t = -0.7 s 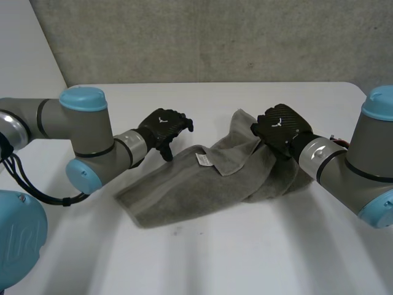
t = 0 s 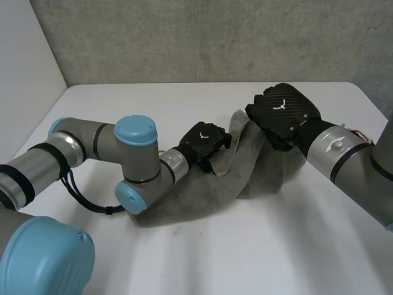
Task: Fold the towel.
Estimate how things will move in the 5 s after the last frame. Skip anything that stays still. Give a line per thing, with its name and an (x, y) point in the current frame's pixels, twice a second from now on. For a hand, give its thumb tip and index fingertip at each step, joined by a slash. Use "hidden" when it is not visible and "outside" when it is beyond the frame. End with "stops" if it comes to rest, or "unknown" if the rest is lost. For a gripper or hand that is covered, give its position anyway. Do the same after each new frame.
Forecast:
gray towel: (221, 173) (207, 167) (194, 161) (180, 156) (174, 152) (198, 86) (205, 90) (193, 152) (194, 153) (197, 153) (195, 148)
left robot hand: (209, 171)/(228, 147) (175, 152)/(192, 131) (141, 132)/(156, 115) (114, 112)/(128, 97) (104, 104)/(119, 89) (98, 41)/(113, 36) (96, 72)/(112, 53) (103, 170)/(120, 125) (132, 181)/(150, 133) (155, 171)/(163, 152) (125, 160)/(134, 146)
right robot hand: (263, 132)/(249, 117) (246, 161)/(229, 136) (228, 190)/(208, 155) (244, 191)/(222, 146) (273, 158)/(258, 131) (297, 79)/(288, 63) (294, 86)/(284, 69) (271, 157)/(259, 142) (276, 161)/(265, 145) (277, 162)/(265, 146) (282, 154)/(270, 140)

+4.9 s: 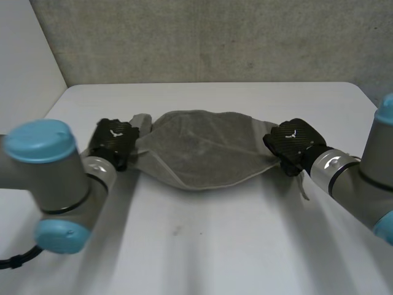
gray towel: (195, 149) (199, 145) (200, 143) (195, 143) (196, 147) (202, 162) (207, 177) (211, 184) (210, 167) (210, 164) (213, 164)
left robot hand: (127, 164)/(136, 149) (117, 145)/(126, 131) (114, 143)/(123, 130) (122, 165)/(131, 152) (114, 181)/(123, 167) (102, 198)/(113, 183) (90, 214)/(102, 199) (87, 211)/(99, 197) (115, 145)/(124, 131) (115, 140)/(130, 113) (108, 161)/(129, 120)
right robot hand: (280, 162)/(268, 147) (288, 126)/(278, 112) (287, 121)/(278, 107) (274, 163)/(263, 150) (294, 188)/(289, 165) (312, 202)/(304, 182) (331, 215)/(319, 200) (337, 210)/(323, 198) (303, 143)/(293, 129) (308, 147)/(294, 119) (328, 171)/(314, 147)

